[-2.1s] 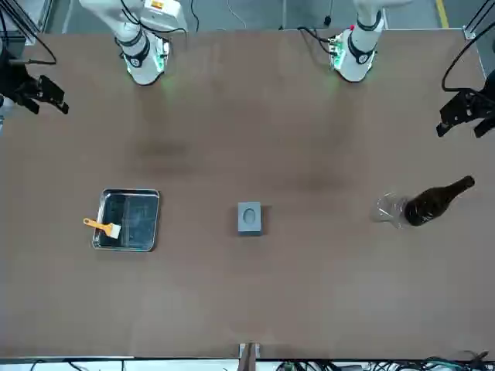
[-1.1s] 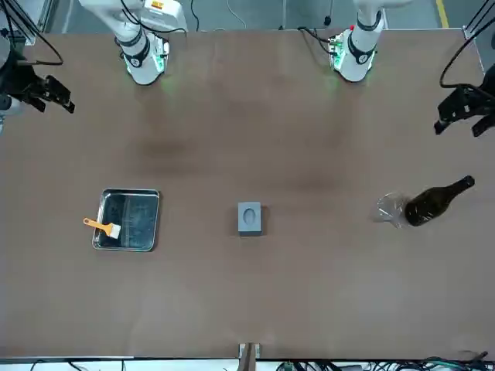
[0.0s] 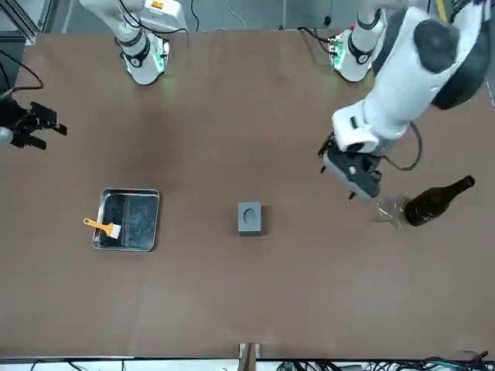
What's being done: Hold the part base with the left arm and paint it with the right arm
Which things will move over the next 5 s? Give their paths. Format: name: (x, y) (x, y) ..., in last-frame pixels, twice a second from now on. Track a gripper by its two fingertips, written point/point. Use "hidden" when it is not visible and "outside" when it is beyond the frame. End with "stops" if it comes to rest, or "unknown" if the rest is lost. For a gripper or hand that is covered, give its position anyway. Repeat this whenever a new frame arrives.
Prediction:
left gripper: (66, 133)/(45, 147) (55, 169)/(47, 182) (61, 194)/(59, 202) (73, 206)/(73, 213) (77, 214)/(77, 220) (81, 219)/(81, 224) (88, 219)/(88, 224) (90, 219)/(89, 223) (92, 219)/(91, 222) (92, 219)/(91, 222) (82, 217)/(81, 220)
right gripper: (322, 172)/(350, 199) (276, 196)/(298, 215) (262, 201)/(281, 217) (254, 206)/(270, 220) (253, 207)/(268, 220) (254, 207)/(266, 218) stops

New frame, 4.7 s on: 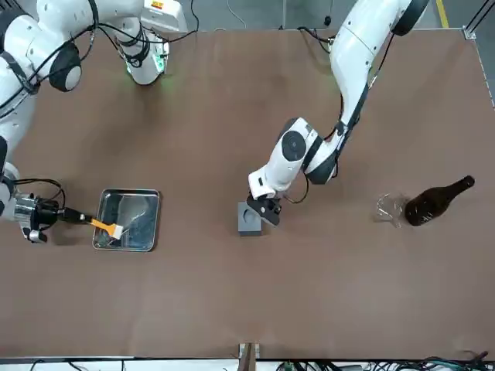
orange-handled paintbrush: (107, 227) (92, 225) (86, 231) (89, 227) (98, 217) (107, 213) (121, 213) (133, 212) (141, 209) (136, 212) (114, 221)
left gripper: (92, 219)/(91, 222) (75, 216)/(74, 219) (71, 220)/(70, 223) (78, 217)/(76, 220) (91, 208)/(90, 211) (103, 205)/(102, 208) (119, 207)/(117, 210) (131, 206)/(129, 209) (138, 203)/(136, 206) (132, 205)/(130, 208) (108, 212)/(106, 215)

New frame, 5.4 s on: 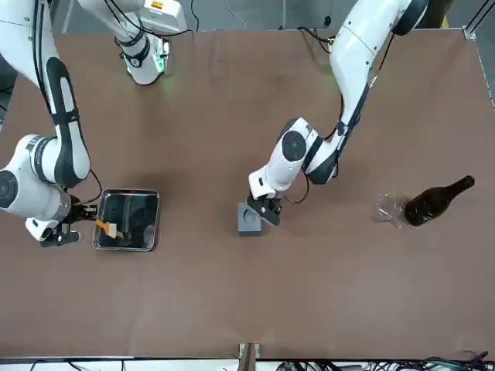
orange-handled paintbrush: (105, 226) (96, 220) (123, 224) (148, 229) (166, 243) (183, 257) (194, 249) (203, 240) (210, 240) (217, 237) (220, 233)
left gripper: (97, 217)/(96, 220) (90, 213)/(88, 216) (116, 216)/(114, 219) (140, 221)/(138, 224) (155, 234)/(153, 236) (170, 247)/(169, 249) (180, 241)/(179, 244) (188, 234)/(187, 237) (194, 234)/(193, 236) (202, 232)/(201, 234) (204, 229)/(203, 231)

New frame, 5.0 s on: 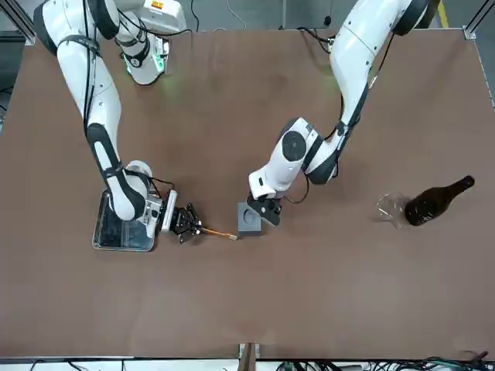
orange-handled paintbrush: (220, 233) (221, 228) (222, 220) (223, 212) (224, 206) (223, 209) (222, 214) (222, 223) (224, 233) (215, 244) (190, 251)
left gripper: (204, 229)/(203, 231) (207, 223)/(206, 226) (209, 217)/(209, 219) (212, 209)/(212, 212) (214, 204)/(213, 206) (212, 207)/(212, 209) (210, 212)/(210, 215) (210, 220)/(209, 222) (210, 229)/(209, 231) (200, 239)/(200, 241) (174, 244)/(174, 247)

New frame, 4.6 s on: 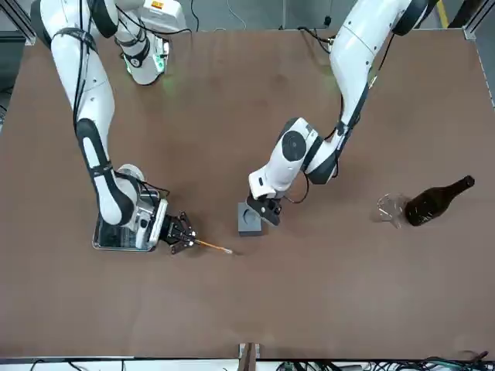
orange-handled paintbrush: (213, 247) (185, 252) (154, 234) (126, 220) (111, 216) (109, 218) stops
left gripper: (198, 241)/(197, 243) (169, 245)/(168, 247) (138, 226)/(136, 229) (110, 211)/(108, 214) (95, 206)/(94, 209) (94, 209)/(93, 212) (93, 210)/(92, 213) (93, 212)/(93, 215) (93, 213)/(92, 217) (92, 215)/(91, 219) (89, 215)/(88, 221)
right gripper: (254, 207)/(265, 217) (254, 207)/(266, 219) (255, 209)/(271, 221) (275, 207)/(297, 220) (334, 192)/(363, 201) (382, 166)/(416, 170) (394, 145)/(428, 149) (403, 132)/(438, 135) (407, 135)/(441, 135) stops

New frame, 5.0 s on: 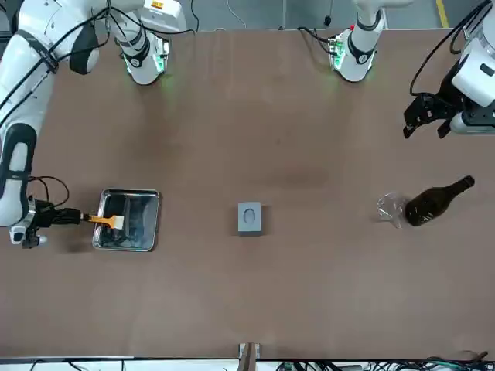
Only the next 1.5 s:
left gripper: (89, 215)/(88, 221) (73, 219)/(58, 226) (60, 202)/(35, 208) (70, 180)/(42, 183)

